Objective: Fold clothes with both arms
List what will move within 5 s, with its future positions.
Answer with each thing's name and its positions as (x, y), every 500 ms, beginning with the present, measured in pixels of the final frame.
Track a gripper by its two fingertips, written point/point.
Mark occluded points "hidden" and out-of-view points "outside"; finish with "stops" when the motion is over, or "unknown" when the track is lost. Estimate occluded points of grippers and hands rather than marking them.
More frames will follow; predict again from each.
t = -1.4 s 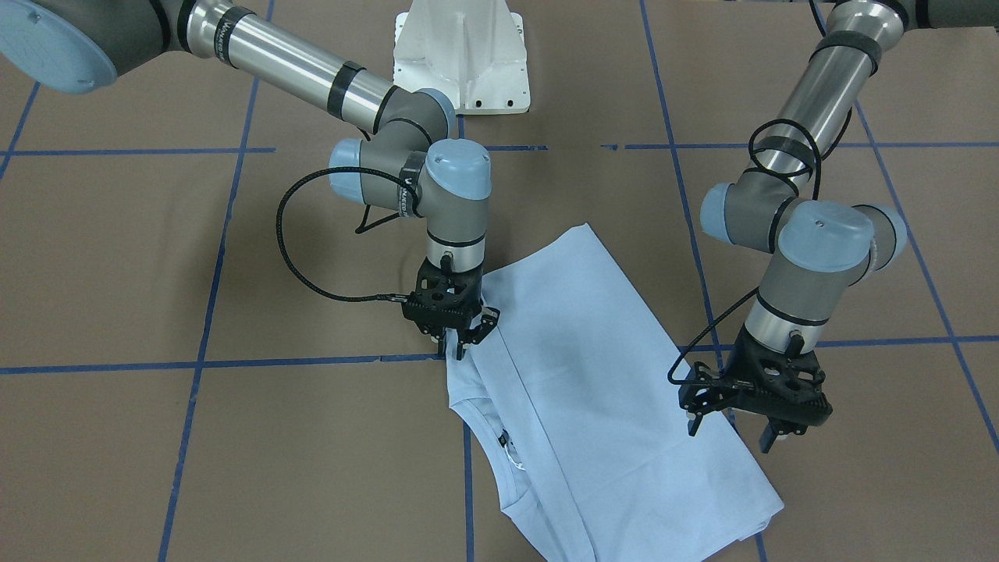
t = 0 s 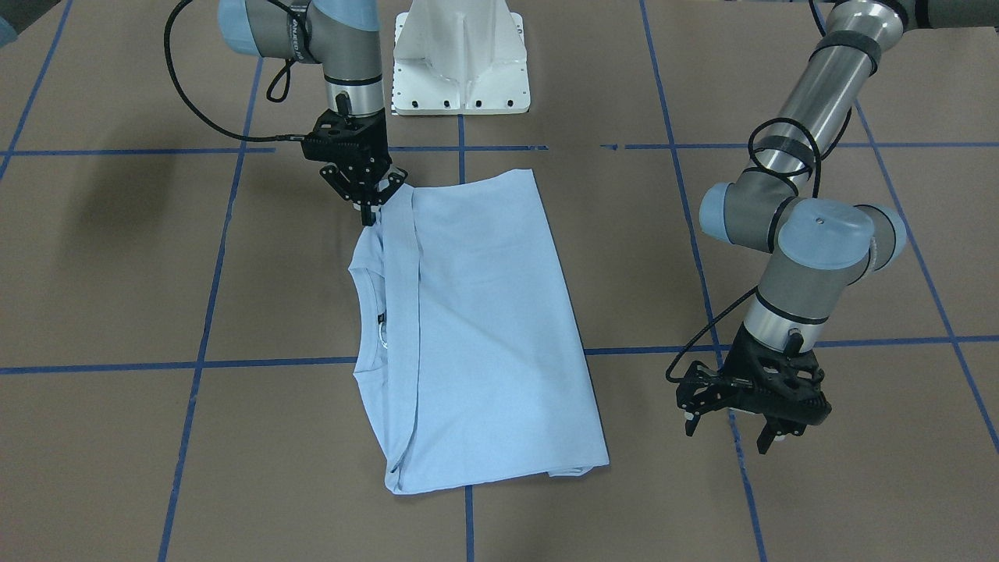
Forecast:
robot's right gripper: (371, 226)/(370, 226) (381, 207)/(362, 205) (410, 196)/(359, 198) (411, 178)/(374, 183) (409, 175)/(383, 180) (404, 179)/(393, 182) (400, 184)/(396, 185) (414, 181)/(388, 186) (417, 179)/(396, 183) (414, 179)/(394, 183) (407, 181)/(403, 182)

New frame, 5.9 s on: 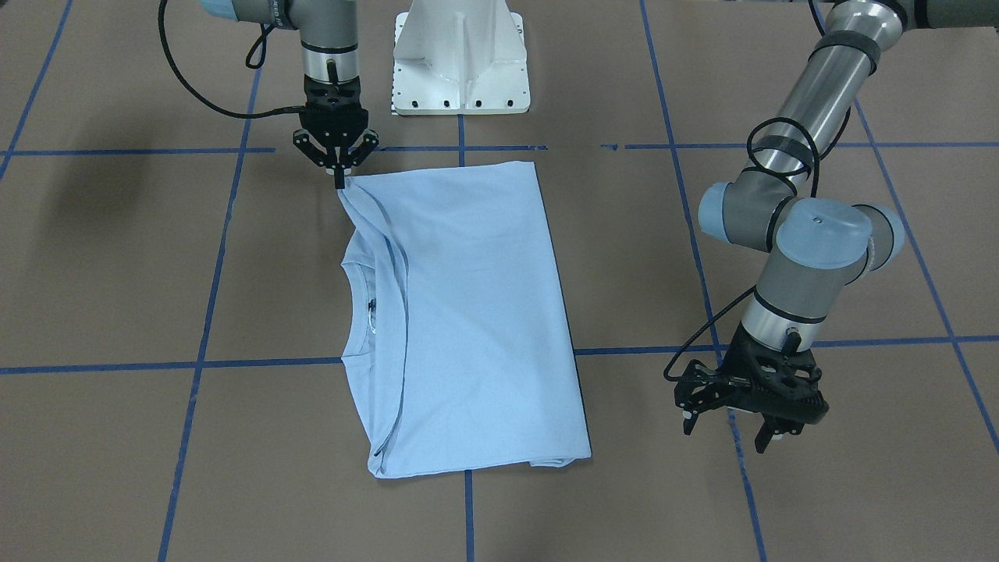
robot's left gripper: (754, 449)/(688, 432) (753, 449)/(687, 431) (744, 444)/(678, 427) (647, 340)/(592, 324) (572, 211)/(528, 200) (535, 169)/(504, 165) (533, 162)/(503, 159) (531, 162)/(502, 161) (529, 162)/(500, 160) (523, 161)/(494, 159) (518, 161)/(494, 159)
robot's right gripper: (341, 188)/(341, 188) (333, 172)/(333, 172) (361, 169)/(345, 168) (403, 163)/(360, 167) (389, 185)/(349, 183) (378, 202)/(340, 196) stops

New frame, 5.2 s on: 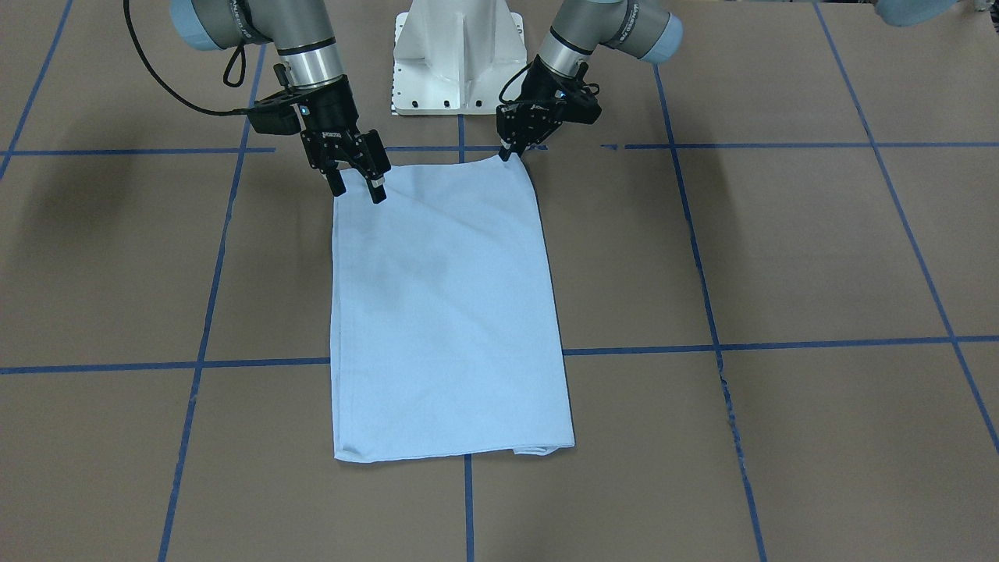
light blue T-shirt: (446, 312) (446, 312) (446, 312) (446, 312) (446, 312) (446, 312) (446, 312) (446, 312) (446, 309) (451, 263) (453, 254)
robot's left gripper: (512, 161)/(500, 160) (506, 160)/(505, 160) (504, 159)/(503, 159) (503, 159)/(502, 159) (503, 159)/(502, 159) (503, 159)/(502, 159) (503, 159)/(501, 158) (502, 158)/(501, 157) (498, 146)/(497, 145) (496, 80)/(495, 79) (510, 67)/(508, 67)
robot's right gripper: (379, 203)/(343, 197) (387, 195)/(356, 187) (384, 184)/(361, 172) (398, 184)/(374, 170) (401, 187)/(378, 173) (402, 190)/(387, 180) (402, 192)/(385, 181) (398, 192)/(388, 186) (397, 186)/(395, 185) (391, 123)/(390, 123) (390, 121)/(389, 121)

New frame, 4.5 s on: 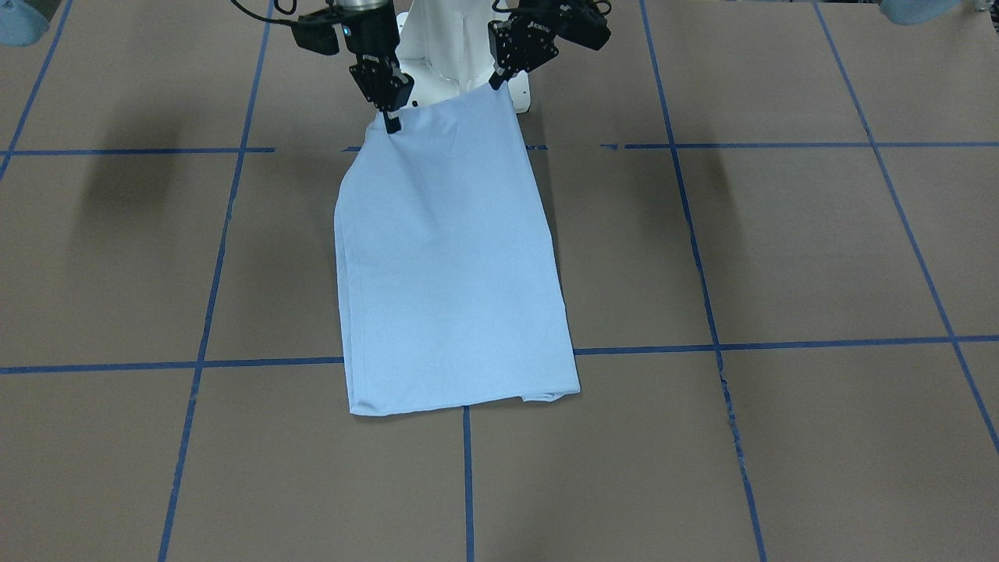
light blue T-shirt: (451, 264) (453, 255) (454, 259) (455, 285) (455, 293) (452, 308) (447, 320) stops
robot's left gripper: (495, 86)/(494, 86) (509, 64)/(507, 64) (522, 149)/(520, 148) (539, 237)/(537, 237) (554, 289)/(552, 289) (554, 304)/(552, 304) (564, 312)/(551, 313) (581, 309)/(528, 305) stops
robot's right gripper: (393, 130)/(391, 130) (390, 117)/(388, 117) (392, 178)/(390, 177) (397, 252)/(395, 252) (402, 302)/(400, 301) (403, 324)/(401, 323) (402, 337)/(392, 332) (437, 323)/(389, 312) (434, 323)/(379, 316) (379, 390)/(320, 380) (330, 460)/(262, 450)

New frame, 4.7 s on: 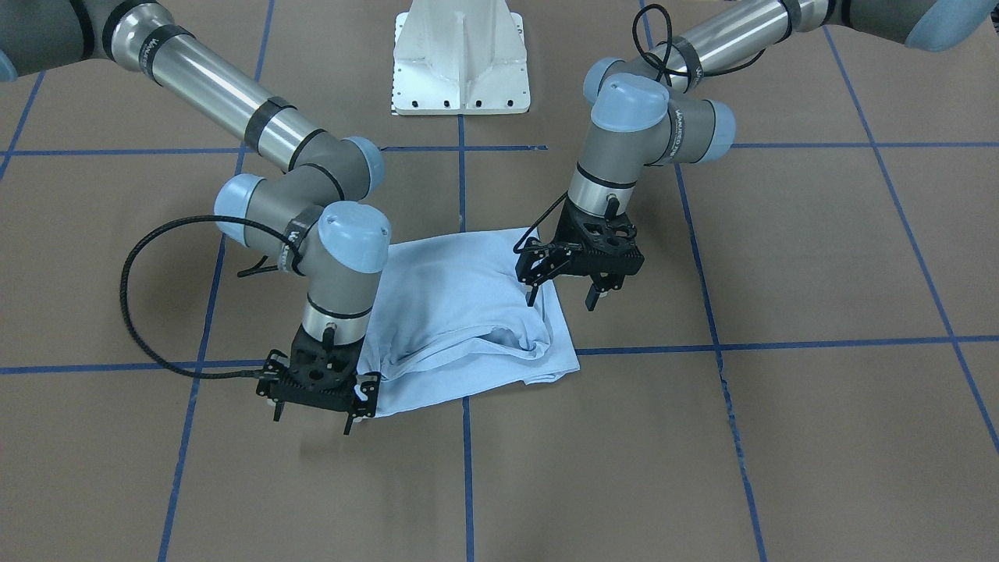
light blue T-shirt: (446, 320) (446, 320) (446, 320) (446, 320) (446, 320) (446, 320) (447, 320) (460, 329) (475, 339) stops
robot's left gripper: (585, 309)/(530, 304) (582, 311)/(527, 307) (552, 320)/(516, 322) (532, 330)/(506, 335) (533, 334)/(508, 339) (525, 331)/(508, 335) (521, 336)/(521, 336) (566, 368)/(565, 368) (587, 379)/(577, 381) (627, 356)/(575, 354) (647, 351)/(587, 346)
robot's right gripper: (345, 430)/(282, 418) (333, 464)/(263, 456) (333, 463)/(264, 456) (333, 462)/(264, 455) (333, 461)/(264, 454) (332, 461)/(263, 454) (332, 460)/(264, 453) (331, 459)/(263, 452) (337, 457)/(269, 450) (403, 421)/(340, 410) (422, 378)/(361, 370)

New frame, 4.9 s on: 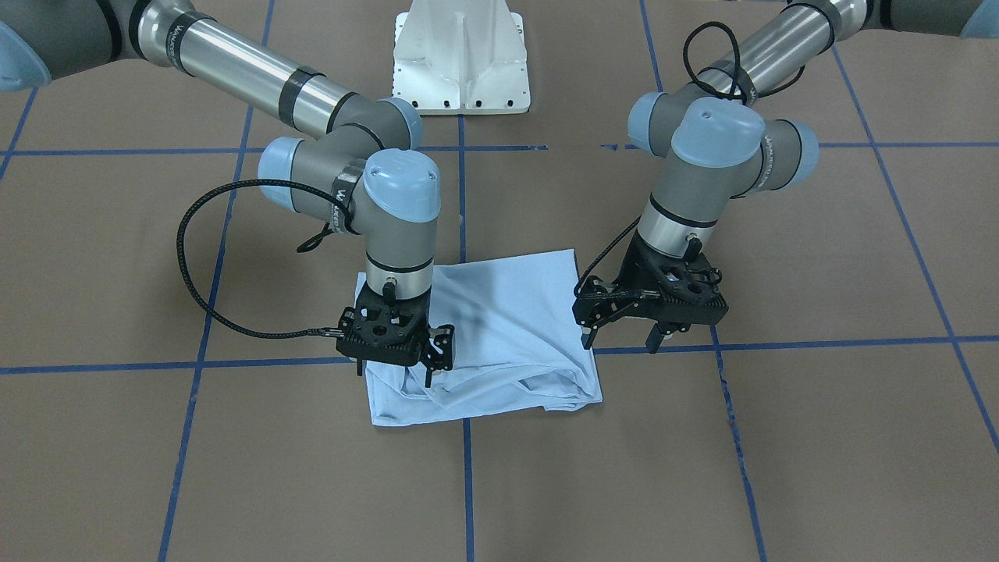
robot's left gripper: (647, 351)/(587, 346) (647, 350)/(588, 346) (647, 350)/(588, 345) (644, 348)/(585, 345) (640, 345)/(581, 341) (645, 315)/(583, 307) (778, 249)/(700, 233) outside/(934, 204) outside outside outside
robot's right gripper: (426, 385)/(364, 374) (405, 360)/(346, 359) (397, 341)/(340, 344) (357, 371)/(296, 376) (296, 427)/(226, 435) (290, 424)/(215, 439) (68, 406)/outside outside outside outside outside

